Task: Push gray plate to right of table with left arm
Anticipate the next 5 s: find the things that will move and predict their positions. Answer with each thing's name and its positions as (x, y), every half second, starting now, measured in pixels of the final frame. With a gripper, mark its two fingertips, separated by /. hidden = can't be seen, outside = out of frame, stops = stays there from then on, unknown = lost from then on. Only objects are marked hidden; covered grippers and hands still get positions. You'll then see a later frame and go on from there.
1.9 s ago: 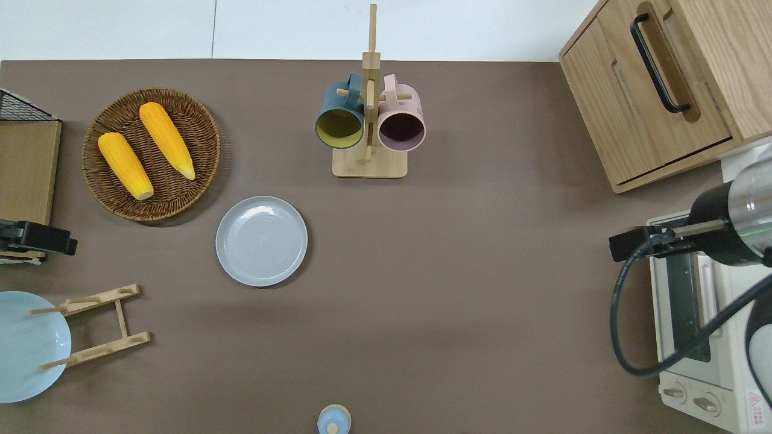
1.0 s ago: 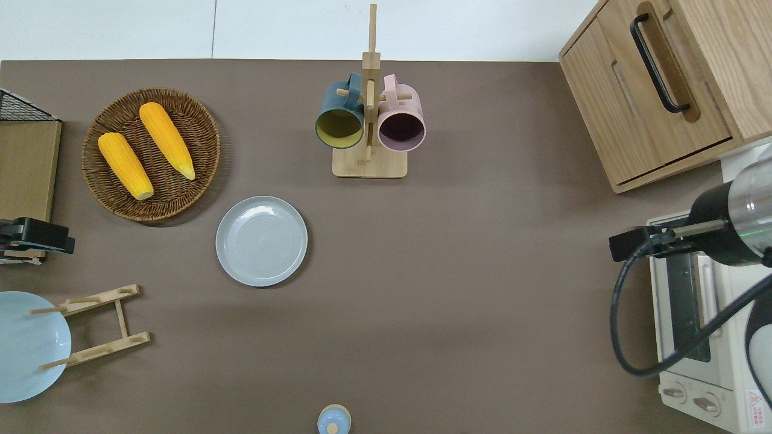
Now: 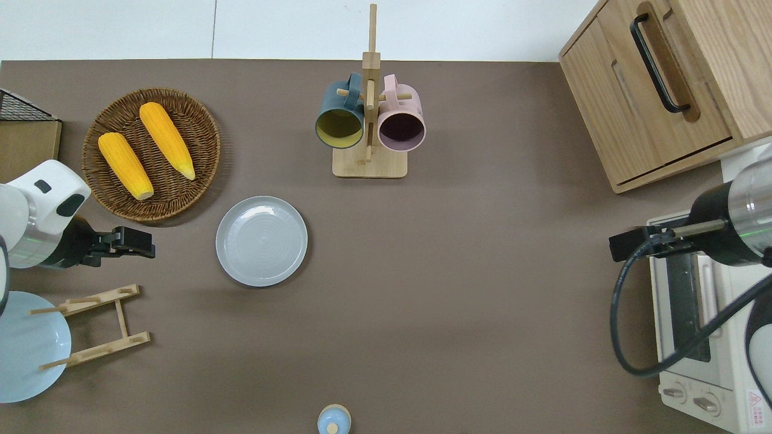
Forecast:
gray plate: (262, 241) (262, 241) (262, 241) (262, 241) (263, 242) (264, 242) (266, 242) (271, 243) (292, 245) (319, 251) (340, 257)
robot's left gripper: (153, 255)/(102, 263) (195, 255)/(149, 269) (219, 255)/(175, 271) (232, 256)/(191, 272) (247, 256)/(207, 272) (243, 259)/(215, 270) (233, 262)/(228, 264) (233, 261)/(230, 262) (259, 266)/(257, 267) (285, 273)/(283, 274) (306, 280)/(304, 281)

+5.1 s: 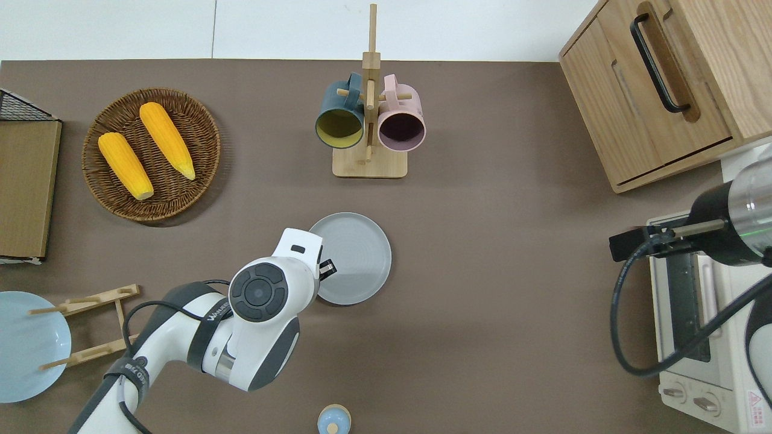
gray plate: (346, 258) (379, 260) (413, 259) (440, 263) (448, 264) stops
robot's left gripper: (314, 282)/(312, 283) (346, 286)/(344, 287) (380, 286)/(378, 287) (409, 290)/(407, 291) (416, 291)/(412, 294) (424, 284)/(396, 305) (416, 274)/(380, 299) (342, 265)/(293, 288) (265, 242)/(205, 259) (174, 229)/(110, 238) (105, 234)/(42, 237)

